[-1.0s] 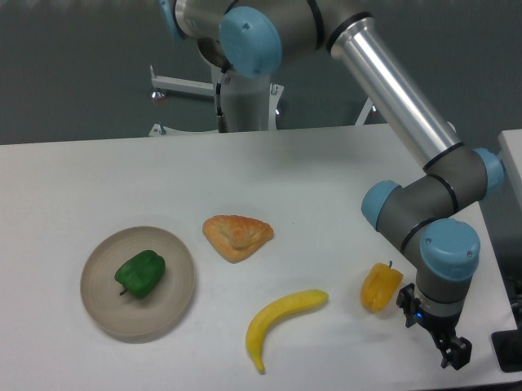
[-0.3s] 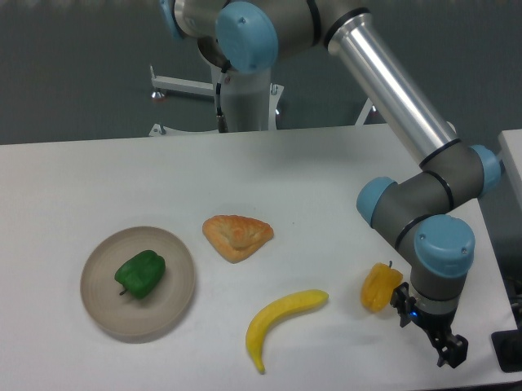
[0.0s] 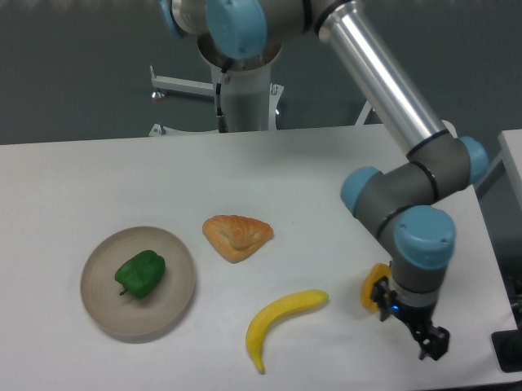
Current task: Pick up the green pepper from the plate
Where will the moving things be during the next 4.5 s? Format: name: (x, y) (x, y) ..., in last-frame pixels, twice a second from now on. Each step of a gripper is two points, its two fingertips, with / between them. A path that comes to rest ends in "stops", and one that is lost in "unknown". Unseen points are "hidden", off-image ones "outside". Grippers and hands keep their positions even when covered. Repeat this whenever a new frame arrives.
green pepper: (140, 274) (140, 274) (140, 274) (140, 274) (140, 274) (140, 274) (140, 274) (141, 274) (141, 275) (157, 275)
gripper: (426, 355)/(388, 319) (349, 336)/(309, 307) (265, 294)/(225, 269) (206, 269)/(167, 249) (177, 267)/(140, 245) (172, 271)/(136, 248) (168, 273)/(133, 250) (164, 276)/(129, 253) (150, 271)/(141, 265) (166, 271)/(156, 265)

